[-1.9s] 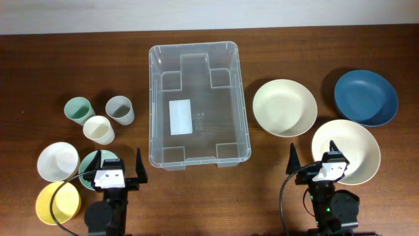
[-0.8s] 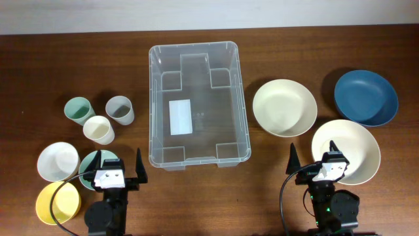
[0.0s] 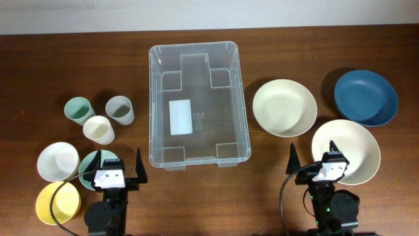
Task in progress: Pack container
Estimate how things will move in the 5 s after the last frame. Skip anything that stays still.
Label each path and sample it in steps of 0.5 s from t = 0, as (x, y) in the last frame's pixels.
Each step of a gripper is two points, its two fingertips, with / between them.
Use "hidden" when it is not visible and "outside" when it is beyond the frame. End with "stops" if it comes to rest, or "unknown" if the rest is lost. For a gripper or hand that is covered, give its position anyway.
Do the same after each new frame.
large beige bowl: (285, 108) (285, 108) (285, 108) (285, 108) (285, 108) (285, 108) (285, 108) (281, 105) (276, 97) (262, 83) (242, 65)
robot's left gripper: (101, 150)/(138, 149) (102, 151)/(138, 149) (92, 141)/(132, 140) (96, 130)/(134, 128) stops
robot's right gripper: (293, 144)/(328, 143) (293, 144)/(327, 143) (299, 112)/(335, 113) (317, 85)/(352, 91) (305, 90)/(336, 95) (294, 105)/(321, 110) (292, 100)/(314, 105) (297, 101)/(306, 103) (298, 101)/(298, 102) (308, 85)/(308, 85) (306, 48)/(306, 48)

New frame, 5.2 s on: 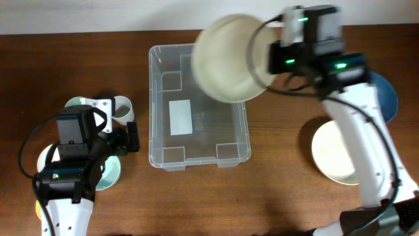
large beige bowl: (234, 58) (196, 70) (196, 91) (197, 99) stops
large blue bowl: (366, 98) (366, 98) (366, 98) (366, 98) (366, 98) (366, 98) (370, 101) (374, 104) (379, 75) (348, 61) (263, 69)
robot's right gripper: (266, 51)/(266, 51) (226, 66)/(226, 66) (217, 78)/(225, 78) (219, 63)/(236, 60) (336, 56)/(363, 61) (324, 87)/(346, 92) (334, 94)/(347, 98) (343, 96)/(343, 96) (351, 73)/(351, 73) (293, 37)/(293, 37) (198, 77)/(198, 77)

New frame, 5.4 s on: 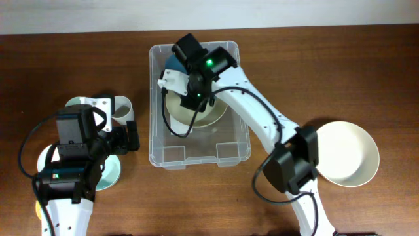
large blue bowl: (195, 75) (198, 90) stops
large cream bowl: (344, 153) (344, 153) (344, 153) (344, 153) (344, 153) (344, 153) (345, 154) (353, 154) (316, 121) (251, 66) (214, 56)
robot's left gripper: (98, 127)/(135, 125) (98, 127)/(135, 125) (88, 114)/(128, 112) (88, 114)/(128, 112) (89, 114)/(129, 112) (90, 113)/(130, 111) (90, 113)/(130, 111) (90, 113)/(130, 111) (89, 113)/(129, 111) stops
robot's right gripper: (188, 102)/(188, 102) (190, 99)/(193, 89) (353, 57)/(369, 63) (325, 102)/(352, 122) (312, 123)/(333, 144) (309, 126)/(327, 142) (320, 132)/(330, 140) (327, 137)/(327, 137) (326, 90)/(326, 90) (238, 68)/(238, 68) (200, 91)/(200, 91)

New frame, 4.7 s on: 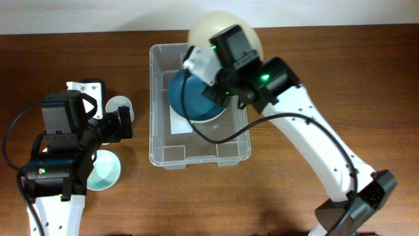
large cream bowl: (225, 45) (206, 63) (198, 76) (197, 86) (197, 93) stops
green cup: hidden hidden hidden hidden hidden hidden (80, 111) (80, 111) (81, 111) (84, 110) (85, 104)
robot's left gripper: (88, 114)/(128, 111) (85, 114)/(125, 111) (85, 114)/(125, 111) (85, 114)/(125, 111) (86, 119)/(126, 116) (91, 126)/(129, 120) (81, 111)/(119, 102) (45, 117)/(78, 101) (62, 123)/(89, 109) (75, 118)/(80, 116) (77, 115)/(78, 115)
robot's right gripper: (207, 81)/(207, 81) (196, 99)/(196, 99) (192, 112)/(195, 94) (252, 51)/(288, 42) (325, 79)/(361, 94) (334, 124)/(377, 138) (314, 155)/(351, 167) stops

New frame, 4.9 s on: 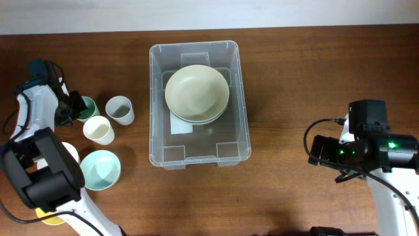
green cup: (86, 110) (81, 77) (158, 87) (217, 119) (223, 133) (225, 140) stops
robot's left gripper: (78, 116)/(78, 116) (67, 87)/(68, 87) (160, 90)/(161, 90) (211, 117)/(211, 117) (216, 132)/(216, 132) (215, 140)/(215, 140) (195, 140)/(227, 143) (136, 94)/(172, 88) (67, 129)/(100, 110) (79, 151)/(108, 133) (77, 151)/(105, 133)

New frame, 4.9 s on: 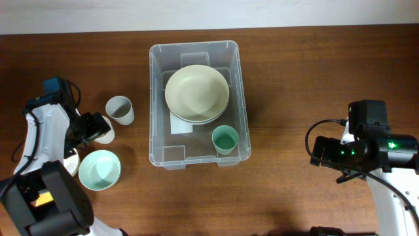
cream cup: (99, 130) (99, 130) (99, 130) (101, 129) (101, 106) (197, 107) (223, 124) (224, 132) (226, 138) stops
robot's left gripper: (77, 153)/(105, 134) (80, 146)/(106, 130) (92, 139)/(98, 135) (94, 137)/(95, 137) (92, 113)/(93, 112) (194, 106)/(195, 106) (212, 127)/(212, 127) (200, 130)/(221, 131) (164, 113)/(195, 110) (87, 111)/(117, 97) (89, 125)/(116, 111)

